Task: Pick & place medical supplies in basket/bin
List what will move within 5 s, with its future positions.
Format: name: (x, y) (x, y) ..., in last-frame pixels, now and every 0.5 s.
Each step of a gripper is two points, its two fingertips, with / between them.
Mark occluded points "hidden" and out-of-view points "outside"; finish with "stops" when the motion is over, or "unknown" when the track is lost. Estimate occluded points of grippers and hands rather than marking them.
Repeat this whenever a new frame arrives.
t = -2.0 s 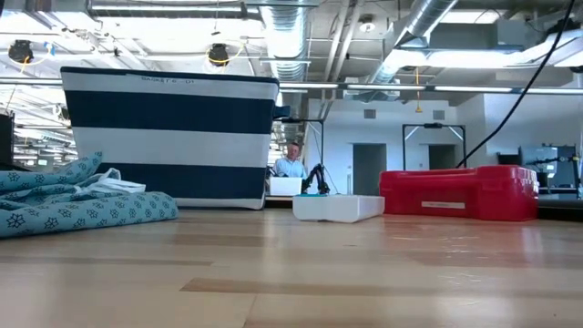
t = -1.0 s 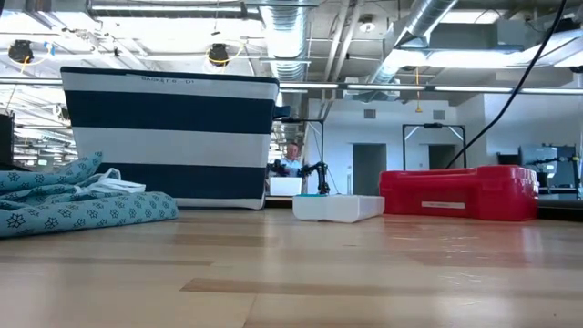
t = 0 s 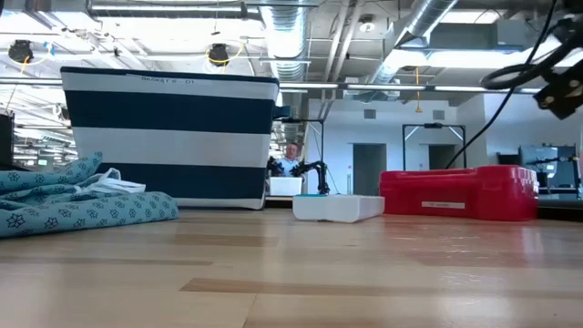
clear plastic jar with pink contents: hidden hidden hidden hidden hidden (575, 190) (417, 93) (377, 45) (309, 55) hidden hidden
robot's right gripper: outside outside outside outside outside (581, 229)/(581, 229) (414, 65)/(414, 65) (374, 2)/(374, 2) (318, 44)/(318, 44) (245, 44)/(245, 44) (224, 86)/(227, 87)

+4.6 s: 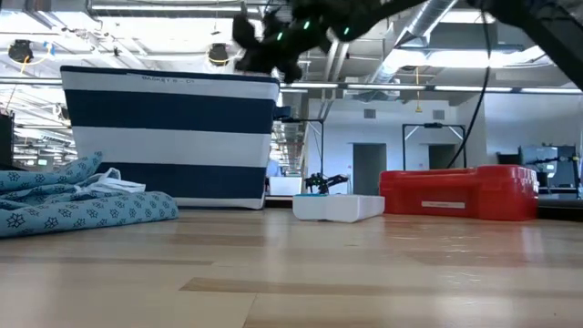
red first aid case: (458, 193) (458, 193) (458, 193) (458, 193) (458, 193) (458, 193) (458, 193) (451, 191) (432, 187) (377, 116) (291, 15)
robot's right gripper: (237, 66)/(237, 66) (224, 86)/(228, 88) (223, 47)/(229, 50) (301, 12)/(305, 13) (370, 79)/(372, 77) (444, 172)/(446, 167) (438, 181)/(442, 176) (430, 197)/(435, 193) (428, 197)/(429, 195) (374, 122)/(375, 120) outside

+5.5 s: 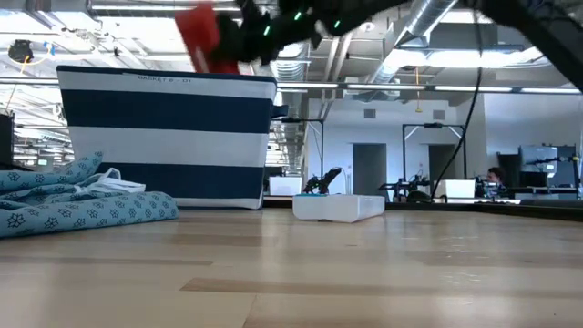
white and blue pill organizer: (338, 208) (338, 208) (338, 208) (338, 208) (338, 208) (338, 208) (338, 208) (338, 208) (338, 208) (324, 207) (303, 206)
robot's left gripper: outside outside outside outside outside outside (248, 91)/(256, 87) (280, 181)/(291, 180) (274, 187)/(285, 186) (279, 183)/(291, 181) (277, 197)/(289, 193)
robot's right gripper: (209, 48)/(211, 49) (207, 75)/(215, 76) (220, 7)/(229, 12) (315, 31)/(320, 36) (382, 61)/(386, 62) (410, 101)/(413, 108) (394, 136)/(402, 143) (371, 163)/(383, 175) (371, 188)/(384, 201) (357, 197)/(372, 211) (329, 196)/(343, 212)

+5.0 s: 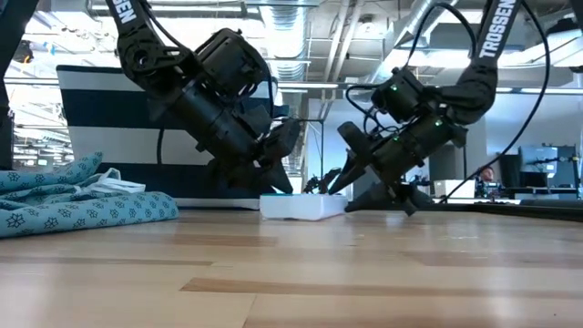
white and blue pill organizer: (303, 206) (337, 209) (336, 207) (337, 200) (339, 190) (330, 178) (295, 60) (251, 21) (217, 56) (195, 77) hidden
robot's left gripper: (277, 197)/(289, 193) (300, 195)/(311, 188) (288, 203)/(300, 197) (281, 211)/(292, 207) (283, 209)/(294, 206) (234, 123)/(241, 118) outside outside outside outside outside
robot's right gripper: (329, 196)/(343, 212) (321, 193)/(334, 208) (321, 196)/(335, 214) (304, 166)/(314, 188) (310, 187)/(322, 201) (313, 185)/(320, 195) (250, 22)/(252, 39) outside (200, 74)/(209, 77) (199, 94)/(212, 95) (193, 62)/(208, 64)

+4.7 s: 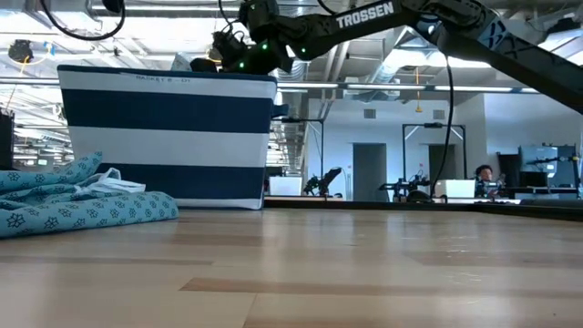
robot's left gripper: outside outside outside outside (157, 3)/outside (158, 9)/outside outside (150, 34)/(141, 23) (154, 58)/(146, 50) (152, 87)/(145, 82) (152, 92)/(144, 87)
robot's right gripper: (197, 92)/(211, 93) (198, 38)/(212, 40) outside outside (450, 19)/(443, 31) (465, 32)/(455, 46) (475, 54)/(463, 65) (473, 59)/(462, 69) (463, 80)/(457, 87) (479, 71)/(462, 79) (488, 63)/(467, 83)

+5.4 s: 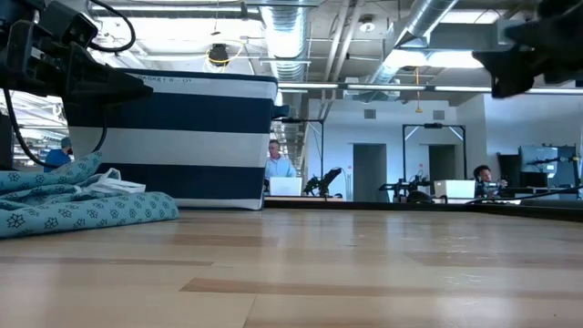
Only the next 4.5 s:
robot's right gripper: (497, 39)/(471, 59) (514, 47)/(479, 66) stops

